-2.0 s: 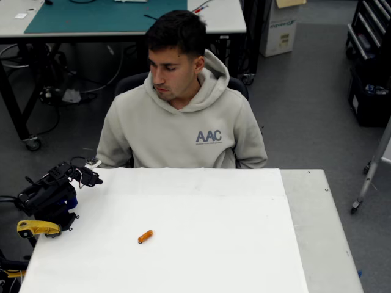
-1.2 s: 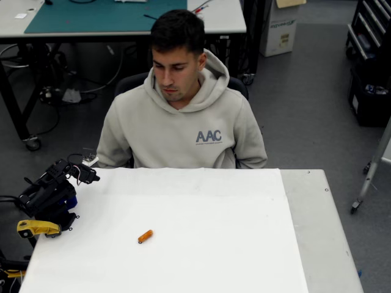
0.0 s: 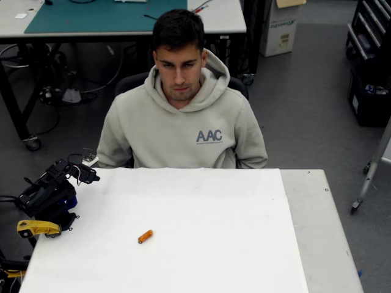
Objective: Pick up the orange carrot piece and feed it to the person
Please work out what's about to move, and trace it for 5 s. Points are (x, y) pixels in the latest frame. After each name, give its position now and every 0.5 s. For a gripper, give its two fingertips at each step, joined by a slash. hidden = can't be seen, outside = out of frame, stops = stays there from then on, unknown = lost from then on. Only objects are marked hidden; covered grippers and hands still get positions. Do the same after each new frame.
gripper: (99, 180)/(100, 180) (100, 179)/(100, 180) (103, 174)/(103, 174) (119, 171)/(119, 171) (130, 190)/(130, 190) (139, 211)/(139, 211) (141, 226)/(141, 226) (137, 234)/(137, 234) (138, 233)/(139, 235) (140, 233)/(144, 238) (145, 232)/(149, 238)

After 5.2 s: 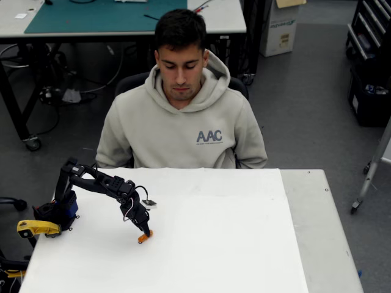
orange carrot piece: (145, 236) (145, 236) (146, 235) (147, 233) (147, 233) (147, 234) (147, 234) (147, 234) (147, 234) (147, 234) (154, 222)
gripper: (146, 232)/(149, 237) (143, 236)/(147, 242) (142, 242)/(145, 248) (141, 242)/(141, 242) (142, 242)/(142, 242) (142, 243)/(143, 245) (142, 242)/(144, 246) (144, 238)/(147, 242) (146, 235)/(148, 239) (146, 235)/(148, 237) (153, 225)/(155, 227)

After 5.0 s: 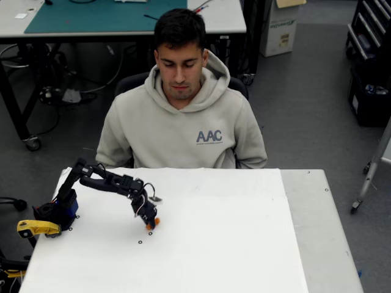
orange carrot piece: (153, 224) (170, 193) (179, 163) (182, 141) (180, 122) (178, 105) (175, 100) (172, 97) (171, 95) stops
gripper: (151, 226)/(153, 229) (171, 197)/(173, 198) (180, 160)/(183, 160) (185, 142)/(187, 141) (186, 124)/(187, 122) (183, 105)/(182, 102) (178, 97)/(176, 95) (177, 96)/(175, 94) (175, 94)/(173, 92) (174, 93)/(172, 90) (177, 95)/(173, 91)

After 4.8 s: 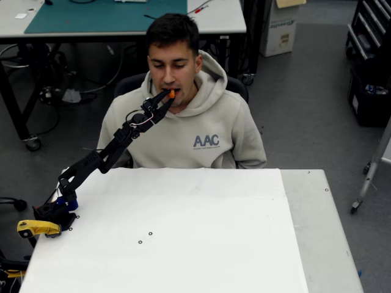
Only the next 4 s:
gripper: (175, 93)/(171, 89) (184, 104)/(180, 99) (183, 104)/(183, 104) (183, 104)/(183, 104) (187, 113)/(187, 113) (174, 114)/(174, 114) (158, 135)/(158, 135) (127, 164)/(127, 164) (108, 178)/(108, 178)

